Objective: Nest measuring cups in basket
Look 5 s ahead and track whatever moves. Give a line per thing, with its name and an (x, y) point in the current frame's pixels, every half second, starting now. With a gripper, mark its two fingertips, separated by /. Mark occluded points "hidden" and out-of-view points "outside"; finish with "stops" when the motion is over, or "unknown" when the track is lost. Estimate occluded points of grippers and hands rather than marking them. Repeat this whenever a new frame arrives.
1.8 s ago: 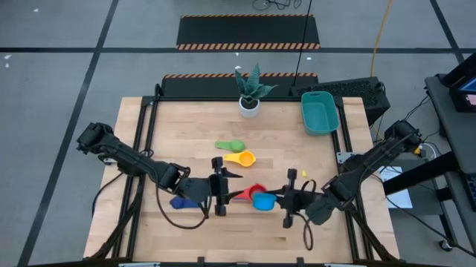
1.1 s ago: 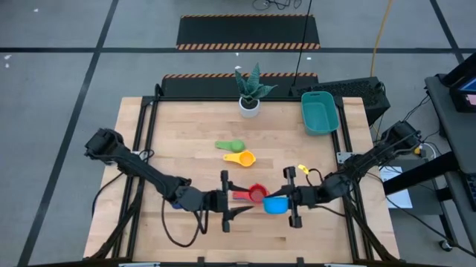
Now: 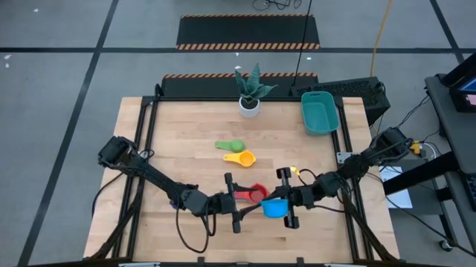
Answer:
light blue measuring cup: (274, 207) (280, 207) (278, 206) (278, 206) (262, 207) (252, 202) (252, 204) (253, 190) stops
robot's left gripper: (259, 190)/(261, 205) (262, 190)/(264, 205) (265, 192)/(266, 202) (265, 199)/(265, 200) (244, 193)/(244, 193) (231, 188)/(231, 188) (232, 196)/(232, 197) (234, 184)/(234, 184) (235, 181)/(235, 181) (236, 182)/(236, 183) (237, 185)/(237, 186)
robot's right gripper: (264, 200)/(264, 200) (267, 199)/(267, 199) (267, 199)/(267, 199) (267, 199)/(267, 199) (259, 197)/(259, 190) (271, 194)/(274, 187) (280, 205)/(282, 198) (283, 210)/(285, 203) (287, 203)/(290, 196) (291, 197)/(295, 191) (291, 197)/(295, 190)

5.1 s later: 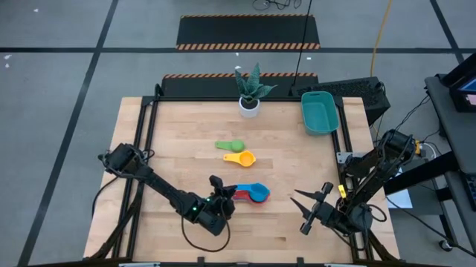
robot's left gripper: (237, 186)/(237, 187) (236, 189)/(236, 191) (235, 191)/(236, 200) (238, 197)/(240, 209) (227, 196)/(229, 209) (210, 194)/(213, 206) (217, 171)/(220, 181) (227, 158)/(228, 168) (228, 151)/(229, 161) (231, 151)/(231, 160) (231, 155)/(231, 160)

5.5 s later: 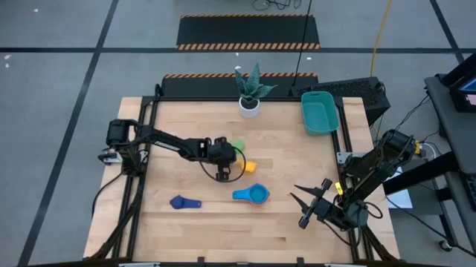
yellow measuring cup: (244, 165) (243, 174) (248, 195) (250, 197) stops
robot's left gripper: (232, 161)/(232, 161) (231, 168)/(231, 168) (233, 186)/(233, 186) (244, 185)/(244, 186) (239, 177)/(239, 177) (239, 178)/(239, 183) (238, 186)/(237, 195) (239, 195)/(237, 204) (243, 200)/(242, 210) stops

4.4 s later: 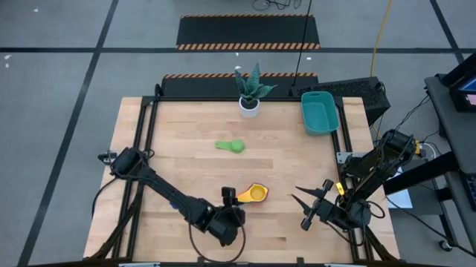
robot's left gripper: (244, 202)/(244, 213) (243, 202)/(245, 212) (234, 190)/(238, 205) (232, 194)/(236, 211) (235, 188)/(242, 207) (237, 192)/(240, 208) (239, 195)/(241, 204) (235, 195)/(236, 209) (217, 178)/(218, 192) (216, 150)/(214, 159) (217, 137)/(214, 146)
robot's right gripper: (292, 194)/(296, 187) (292, 194)/(296, 187) (292, 194)/(296, 187) (292, 194)/(296, 187) (292, 194)/(296, 188) (292, 194)/(296, 188) (292, 194)/(296, 188) (292, 194)/(296, 188) (291, 189)/(295, 183) (291, 186)/(295, 180) (292, 179)/(296, 174)

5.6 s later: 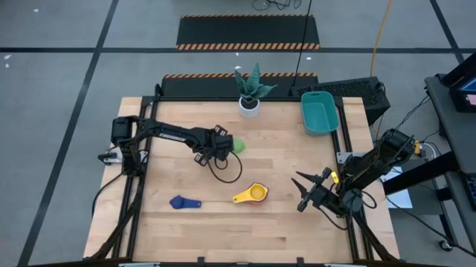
green measuring cup: (231, 146) (230, 146) (232, 145) (236, 147) (242, 154) (252, 160) (260, 175) (260, 197) (252, 212) (249, 212) (251, 202)
robot's left gripper: (217, 141)/(211, 149) (219, 139)/(214, 146) (220, 143)/(215, 149) (220, 150)/(220, 151) (225, 158)/(225, 159) (236, 166)/(236, 166) (250, 188)/(250, 188) (249, 210)/(249, 210) (239, 218)/(239, 218) (229, 225)/(229, 225) (231, 212)/(231, 212)
robot's right gripper: (292, 178)/(296, 172) (292, 178)/(296, 172) (293, 176)/(297, 171) (293, 176)/(297, 171) (293, 175)/(297, 170) (288, 173)/(292, 167) (272, 180)/(274, 174) (260, 203)/(261, 192) (268, 206)/(269, 195) (277, 219)/(277, 209) (278, 219)/(279, 210)

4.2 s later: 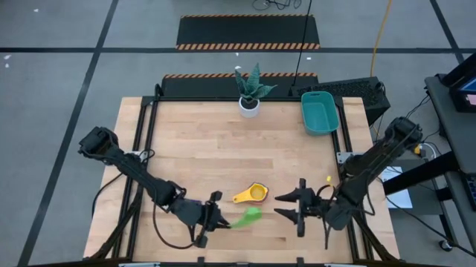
green measuring cup: (248, 217) (249, 208) (252, 200) (254, 194) stops
robot's left gripper: (231, 227)/(231, 228) (229, 220)/(229, 220) (232, 209)/(232, 209) (238, 204)/(238, 204) (238, 203)/(238, 204) (238, 200)/(238, 204) (240, 197)/(240, 206) (238, 190)/(241, 209) (244, 189)/(248, 209) stops
robot's right gripper: (274, 208)/(275, 198) (278, 221)/(278, 212) (278, 219)/(279, 209) stops

